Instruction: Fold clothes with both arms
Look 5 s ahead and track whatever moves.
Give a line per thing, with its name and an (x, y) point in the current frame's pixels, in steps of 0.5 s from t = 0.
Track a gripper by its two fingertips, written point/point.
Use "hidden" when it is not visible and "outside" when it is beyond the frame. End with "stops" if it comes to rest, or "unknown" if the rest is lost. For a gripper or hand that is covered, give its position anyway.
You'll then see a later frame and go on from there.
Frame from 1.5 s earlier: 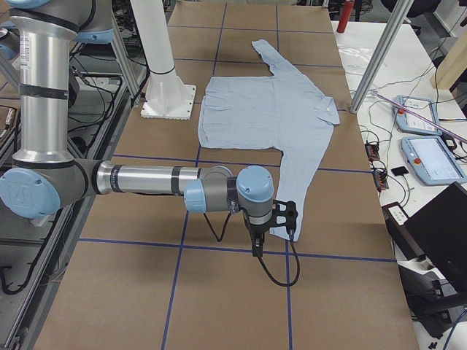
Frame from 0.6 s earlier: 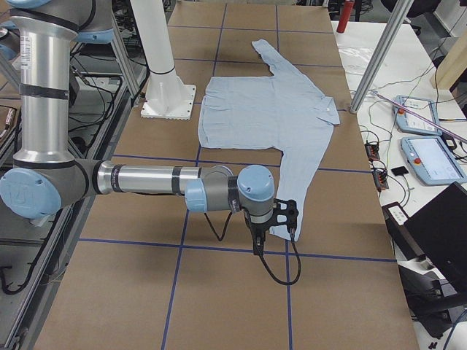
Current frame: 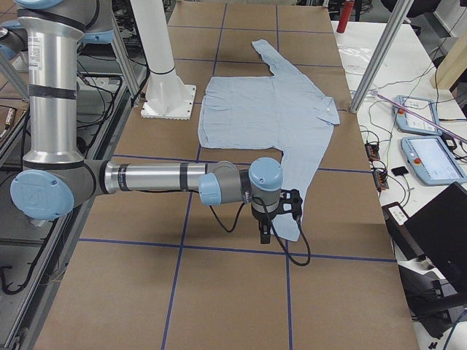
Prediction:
robot's right gripper: (264, 213)/(265, 237) (274, 207)/(279, 230) (279, 222)/(287, 245) (280, 219)/(287, 240) (278, 223)/(284, 242) (276, 225)/(281, 242) (275, 224)/(280, 239) (274, 226)/(277, 237) (273, 228)/(276, 238) (275, 231)/(277, 238) (276, 231)/(278, 237)

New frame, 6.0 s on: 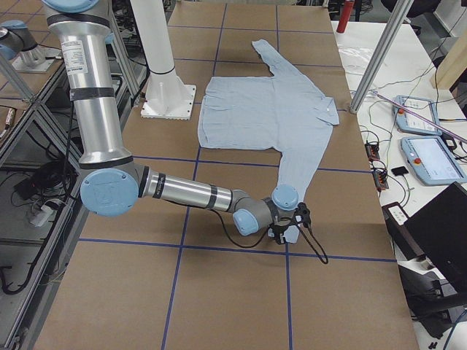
light blue shirt: (276, 124) (276, 123) (276, 123) (274, 119) (272, 114) (271, 110) stops
robot's left gripper: outside outside outside outside outside outside outside outside outside (280, 9)/(279, 14) (269, 28)/(270, 33)
robot's right gripper: (275, 232)/(276, 238) (275, 234)/(275, 234) (281, 218)/(281, 218) (291, 160)/(291, 160) (288, 101)/(288, 101) (286, 80)/(286, 80) (288, 83)/(288, 83) (283, 79)/(284, 81) (281, 69)/(285, 81) (281, 71)/(283, 81) (285, 90)/(288, 102)

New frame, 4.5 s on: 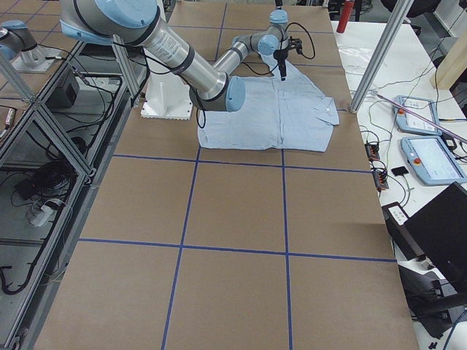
robot's left gripper: (281, 7)/(279, 13) (269, 26)/(271, 31) (265, 36)/(266, 40) (263, 38)/(264, 42) (262, 37)/(263, 41) (261, 38)/(262, 42) stops
robot's right gripper: (280, 70)/(283, 81) (285, 88)/(288, 100) (285, 103)/(288, 116) stops

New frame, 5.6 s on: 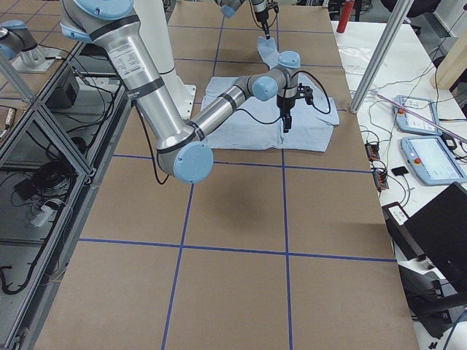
robot's left gripper: (268, 40)/(269, 40) (279, 46)/(279, 46) (287, 58)/(287, 58) (294, 79)/(294, 79) (296, 90)/(296, 90) (289, 104)/(289, 104) (284, 113)/(286, 112) (279, 111)/(289, 108) (268, 99)/(277, 98) (254, 77)/(261, 77) (245, 67)/(250, 68)
robot's right gripper: (282, 119)/(285, 133) (276, 139)/(281, 154) (267, 157)/(273, 173) (263, 166)/(269, 183) (263, 168)/(269, 185) (263, 171)/(269, 188) (265, 171)/(270, 187) (267, 166)/(273, 182) (261, 155)/(265, 172) (239, 147)/(240, 163) (218, 141)/(218, 156)

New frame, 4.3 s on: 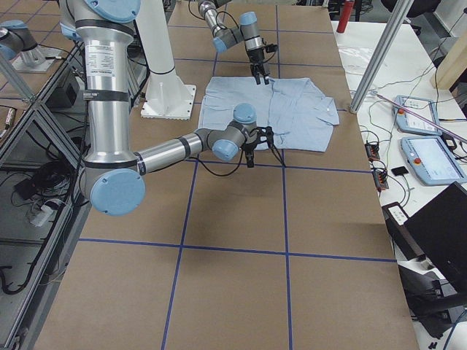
robot's left gripper: (259, 85)/(267, 85) (246, 68)/(251, 69) (244, 66)/(250, 67) (244, 66)/(249, 67) (244, 66)/(249, 67) (244, 66)/(249, 67) (244, 67)/(249, 68) (224, 73)/(228, 78) (212, 73)/(215, 79) stops
robot's right gripper: (249, 149)/(250, 166) (224, 143)/(224, 158) (213, 140)/(212, 155) (210, 140)/(209, 153) (208, 144)/(207, 152) (207, 146)/(207, 148) (208, 144)/(208, 144) (209, 141)/(209, 141) stops

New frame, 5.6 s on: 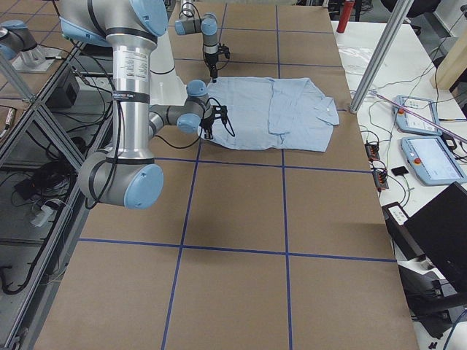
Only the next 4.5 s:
light blue shirt: (270, 114) (270, 114) (271, 114) (273, 113) (274, 113) (275, 112) (277, 112) (279, 112) (281, 111) (284, 110)
robot's left gripper: (212, 77)/(215, 83) (213, 80)/(214, 82) (215, 80)/(215, 80) (219, 78)/(219, 78) (221, 76)/(221, 76) (222, 74)/(222, 74) (223, 73)/(223, 73) (221, 68)/(221, 68) (221, 68)/(221, 68) (234, 62)/(234, 62)
robot's right gripper: (211, 139)/(211, 139) (212, 139)/(212, 139) (214, 137)/(214, 137) (216, 134)/(216, 134) (221, 132)/(221, 132) (223, 131)/(223, 131) (226, 131)/(226, 131) (227, 131)/(227, 131) (231, 127)/(231, 127) (244, 121)/(244, 121)

